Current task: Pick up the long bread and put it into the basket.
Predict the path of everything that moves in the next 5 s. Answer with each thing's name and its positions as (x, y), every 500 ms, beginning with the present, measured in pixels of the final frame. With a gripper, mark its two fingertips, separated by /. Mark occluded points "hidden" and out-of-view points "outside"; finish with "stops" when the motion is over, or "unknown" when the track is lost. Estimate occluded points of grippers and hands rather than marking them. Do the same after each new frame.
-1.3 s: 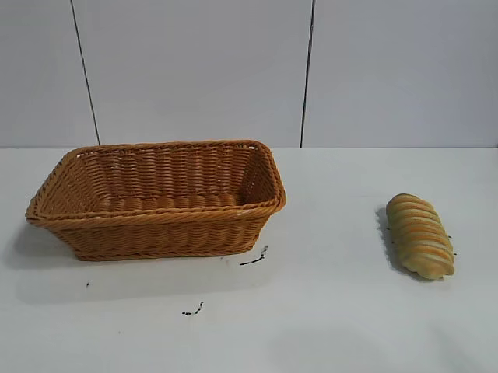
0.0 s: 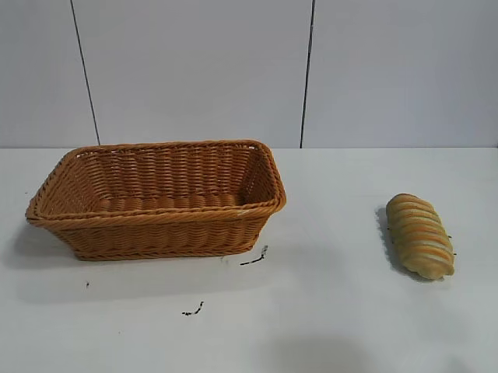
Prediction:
long ridged bread loaf: (419, 235) (419, 235) (419, 235) (419, 235) (419, 235) (422, 236) (437, 197) (427, 129) (377, 74) (237, 82) (153, 110)
robot's right gripper: outside outside (426, 161)/(477, 164) (395, 202)/(440, 205) (390, 227)/(434, 229) (395, 236)/(430, 238) (419, 216)/(429, 216) (435, 130)/(445, 130) (357, 77)/(365, 76) (208, 88)/(214, 85) (149, 148)/(151, 142)

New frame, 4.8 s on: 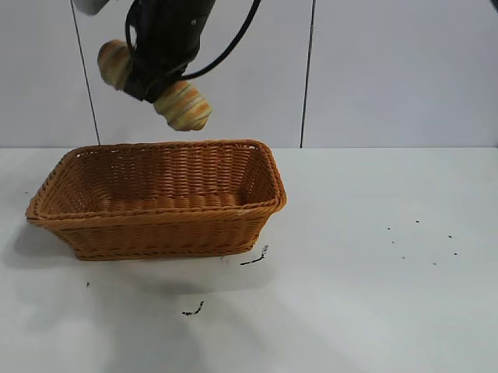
long ridged bread loaf: (153, 86) (152, 146) (146, 183) (145, 192) stops
robot's right gripper: (145, 103)/(148, 98) (152, 175)/(154, 169) (139, 177)/(149, 147) (132, 131)/(152, 106) (220, 99)/(256, 96) (356, 90)/(390, 90) (401, 55)/(440, 57) (462, 51)/outside outside outside outside

